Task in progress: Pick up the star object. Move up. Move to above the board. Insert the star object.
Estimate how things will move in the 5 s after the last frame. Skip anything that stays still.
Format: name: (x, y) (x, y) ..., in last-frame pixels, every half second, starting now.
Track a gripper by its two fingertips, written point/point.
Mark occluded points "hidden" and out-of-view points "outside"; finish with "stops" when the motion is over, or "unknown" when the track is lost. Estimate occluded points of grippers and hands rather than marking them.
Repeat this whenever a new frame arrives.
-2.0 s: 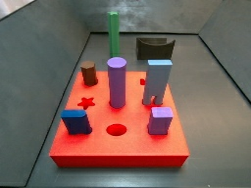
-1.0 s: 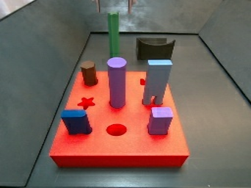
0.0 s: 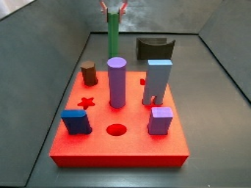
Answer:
green star peg: (113, 36) (112, 36) (112, 28) (113, 17) (115, 12) (116, 8) (116, 5) (124, 8) (120, 10) (107, 12) (92, 22)
gripper: (120, 23)/(109, 22) (119, 23)/(107, 22) (120, 20)/(108, 20) (119, 1)/(107, 1) outside outside outside outside outside outside outside

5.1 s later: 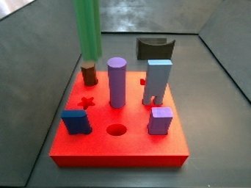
green star peg: (89, 24) (87, 33) (78, 39) (77, 49) (80, 58) (82, 64) (83, 68) (82, 69) (84, 75) (86, 80) (95, 74)
red peg board: (119, 115) (119, 115) (119, 115) (119, 115) (119, 115) (119, 115) (119, 115) (119, 115) (119, 114) (120, 111) (127, 103)
gripper: outside outside (85, 13)/(65, 7) (85, 28)/(68, 21) (90, 41)/(74, 33) (92, 49)/(77, 40) (92, 53)/(77, 45) (91, 55)/(78, 46) (91, 61)/(80, 51) (90, 72)/(81, 62) (103, 62)/(94, 54)

